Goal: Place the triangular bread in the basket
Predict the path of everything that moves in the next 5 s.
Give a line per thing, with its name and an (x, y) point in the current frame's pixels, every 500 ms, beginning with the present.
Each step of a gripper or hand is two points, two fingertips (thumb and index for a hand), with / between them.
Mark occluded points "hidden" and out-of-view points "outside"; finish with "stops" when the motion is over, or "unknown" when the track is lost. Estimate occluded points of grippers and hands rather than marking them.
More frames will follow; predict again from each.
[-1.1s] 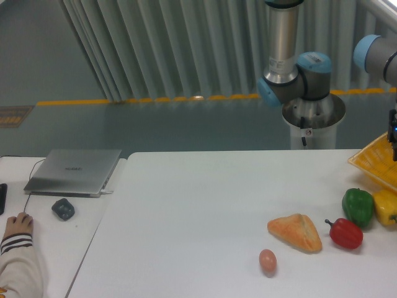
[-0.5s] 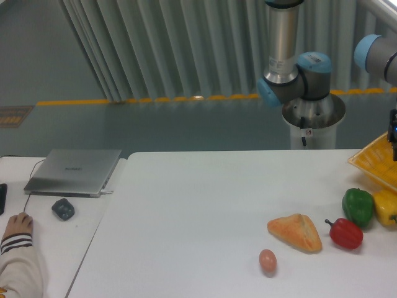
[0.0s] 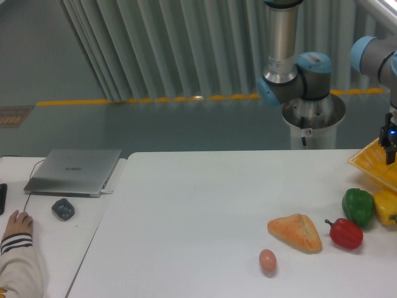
gripper: outside/(392, 162) outside/(377, 173) (386, 204)/(357, 184) (355, 219)/(329, 199) (322, 229)/(302, 207) (310, 230)/(292, 208) (313, 233)/(298, 214) (309, 227)/(306, 224) (307, 219)/(307, 219) (325, 195)/(325, 195) outside

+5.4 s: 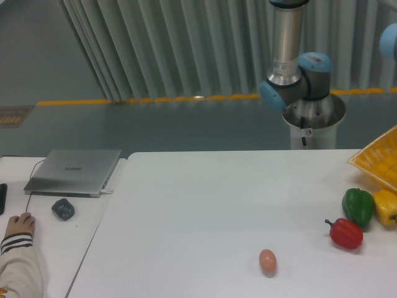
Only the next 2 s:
human hand: (11, 219)/(23, 214) (10, 219)/(20, 214) (9, 220)/(20, 214) (5, 224)/(15, 220) (2, 228)/(10, 226)

